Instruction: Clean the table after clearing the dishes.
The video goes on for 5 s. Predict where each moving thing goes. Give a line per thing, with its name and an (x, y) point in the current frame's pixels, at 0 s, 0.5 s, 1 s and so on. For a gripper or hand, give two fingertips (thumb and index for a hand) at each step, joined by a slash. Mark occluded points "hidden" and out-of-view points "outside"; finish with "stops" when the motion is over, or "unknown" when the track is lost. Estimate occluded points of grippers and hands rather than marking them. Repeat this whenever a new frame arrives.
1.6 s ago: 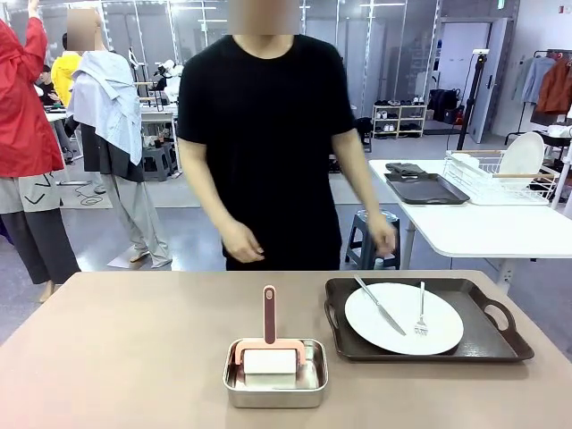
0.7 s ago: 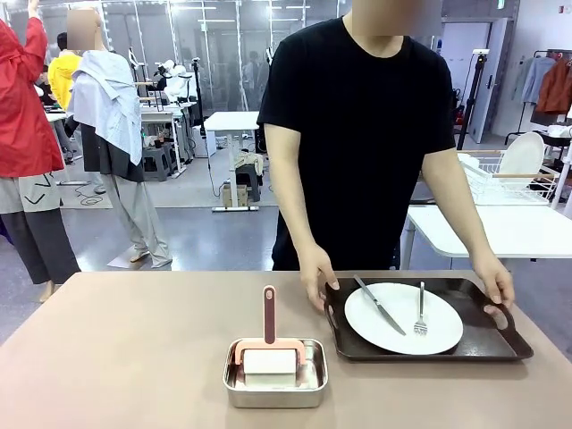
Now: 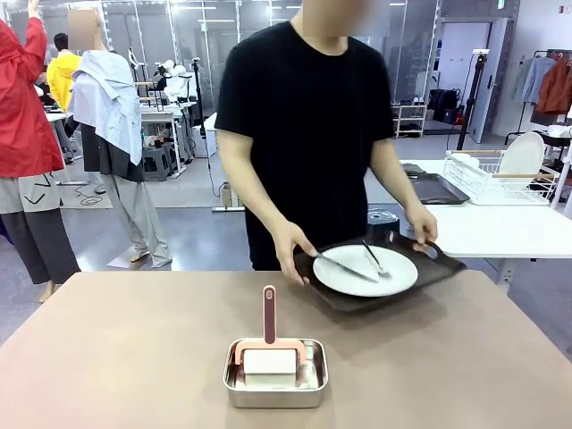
black tray with handles: (377, 272) (377, 229) (387, 196) (414, 178) (422, 181) (426, 184) stops
white plate: (366, 270) (372, 229) (386, 196) (413, 177) (422, 182) hidden hidden hidden (427, 187) stops
silver table knife: (347, 268) (358, 230) (377, 199) (408, 180) hidden hidden hidden hidden (424, 186) (424, 186) hidden
silver fork: (375, 259) (378, 222) (389, 192) (413, 174) hidden hidden hidden hidden (427, 184) hidden hidden
human hand on the left: (316, 254)/(304, 282) (341, 218)/(338, 244) (373, 192)/(375, 211) (415, 179)/(414, 188) (432, 180)/(430, 189) (426, 180)/(424, 189) (426, 181)/(423, 190) (426, 182)/(423, 191) (426, 183)/(422, 191) outside outside
human hand on the right: (421, 243)/(430, 245) (388, 203)/(397, 205) (373, 173)/(382, 175) (385, 156)/(391, 159) outside outside outside outside outside outside outside
robot's right gripper: outside outside outside (538, 233)/(521, 207) (406, 280)/(383, 280) (392, 299)/(372, 307) (395, 298)/(374, 306) (359, 288)/(344, 301) (313, 280)/(305, 295) (296, 283)/(293, 296) (280, 296)/(278, 310)

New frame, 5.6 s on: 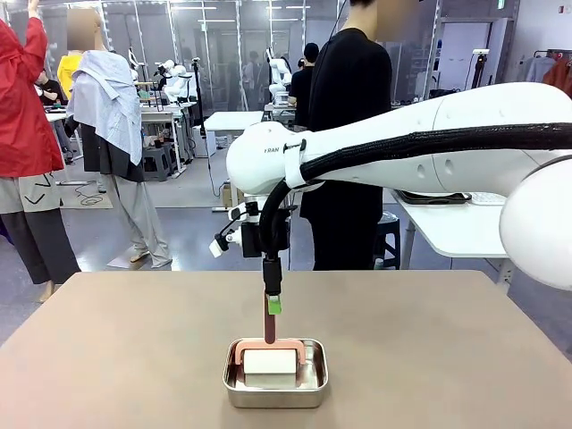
pink lint roller: (270, 340) (270, 340) (270, 340) (270, 340) (273, 323) (290, 287) (341, 282) (359, 281) (358, 288) (358, 299) (360, 307)
silver table knife: hidden hidden hidden hidden hidden (422, 172) (421, 144) (418, 127) (415, 127) (414, 132) (407, 139)
dark gray cloth: hidden hidden hidden hidden hidden hidden (416, 141) (415, 133) (413, 130) (412, 136) (405, 141)
human hand on the left: outside outside outside outside outside (421, 167)/(417, 174) (416, 142)/(411, 153) (412, 127)/(409, 139) (411, 125)/(409, 136) (410, 127)/(409, 137) (405, 135)/(402, 146)
human hand on the right: outside outside outside outside outside outside (412, 132)/(417, 141) (406, 124)/(414, 133) (402, 121)/(411, 129) (402, 124)/(410, 133) (395, 129)/(403, 138)
robot's right gripper: (276, 300)/(274, 314) (274, 301)/(272, 315) (273, 312)/(272, 319) (271, 318)/(270, 319) (271, 314)/(270, 316) (311, 247)/(306, 249) (380, 255)/(373, 253) (379, 274)/(372, 270) (382, 273)/(376, 269) (382, 291)/(377, 285) (381, 297)/(376, 291)

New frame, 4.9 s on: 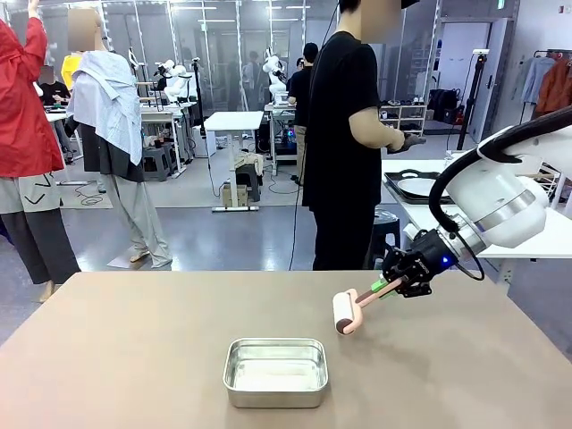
pink lint roller: (358, 306) (366, 314) (399, 314) (435, 315) (473, 315) (500, 316) (514, 317) (516, 314) (517, 316) (517, 315) (507, 309)
white plate: (427, 187) (427, 187) (427, 187) (427, 187) (427, 187) (425, 180) (421, 169) (419, 156) (420, 152) (422, 147) (423, 145)
silver table knife: (407, 140) (410, 132) (456, 123) (467, 141) (476, 155) stops
dark gray cloth: (406, 143) (402, 134) (389, 141) (390, 142) (394, 142) (402, 136) (411, 133) (423, 141) (426, 139) (427, 134) (425, 132)
human hand on the left: (404, 135)/(400, 146) (410, 135)/(408, 146) (457, 122)/(455, 131) (448, 157)/(450, 160) (437, 187)/(444, 187) (429, 181)/(431, 186) (425, 166)/(418, 174) (417, 154)/(412, 164) (417, 149)/(411, 159) (418, 145)/(411, 155) (418, 143)/(410, 154)
human hand on the right: (395, 129)/(403, 139) (393, 128)/(401, 136) outside outside outside (397, 124)/(402, 133) (407, 124)/(409, 129) (422, 145)/(425, 141) (425, 139)/(424, 133) stops
robot's right gripper: (381, 296)/(375, 290) (388, 303)/(383, 297) (425, 302)/(419, 297) (461, 301)/(454, 297) (491, 298)/(482, 295) (527, 298)/(517, 296) stops

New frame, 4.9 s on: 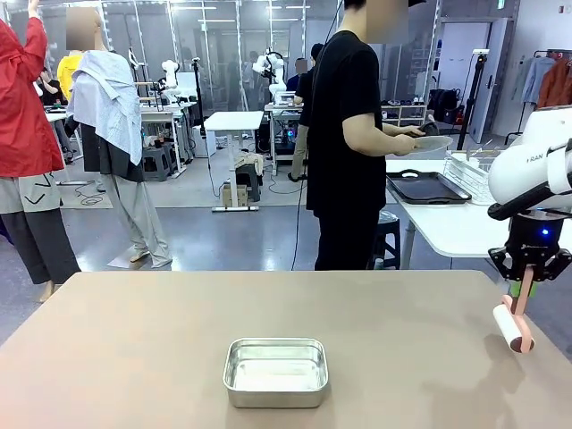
pink lint roller: (517, 315) (461, 292) (365, 286) (324, 290) (284, 324) (274, 331) (277, 332) (287, 345) (284, 344) (281, 343) (280, 342)
human hand on the left: (418, 142)/(410, 152) (416, 147)/(408, 158) outside outside outside outside outside outside outside (375, 208)/(370, 216) outside
robot's right gripper: (529, 294)/(518, 294) (463, 264)/(455, 267) (373, 266)/(368, 272) (330, 268)/(328, 276) (288, 303)/(287, 312) (279, 309)/(278, 318) (280, 309)/(279, 317) (291, 321)/(290, 329) (287, 319)/(286, 326) (283, 320)/(281, 327) (289, 305)/(286, 333)

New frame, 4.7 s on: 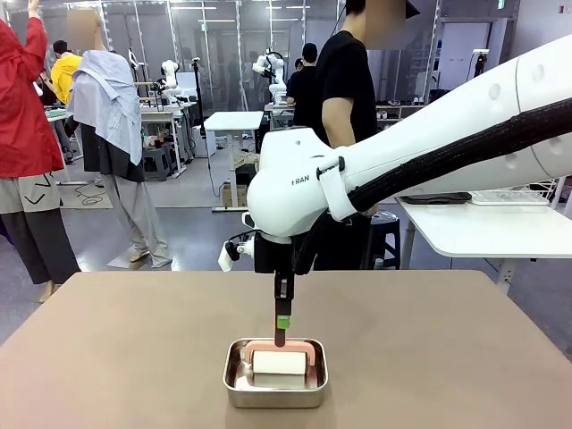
human hand on the left: (375, 208)/(370, 216) outside outside outside outside outside outside outside (245, 261)/(243, 269) (242, 264)/(237, 273) (236, 265)/(231, 274)
robot's right gripper: (285, 314)/(282, 330) (287, 308)/(285, 331) (284, 297)/(280, 326) (285, 297)/(281, 325) (285, 297)/(281, 326) (287, 287)/(279, 312) (394, 199)/(375, 189) (516, 212)/(499, 173) outside outside outside

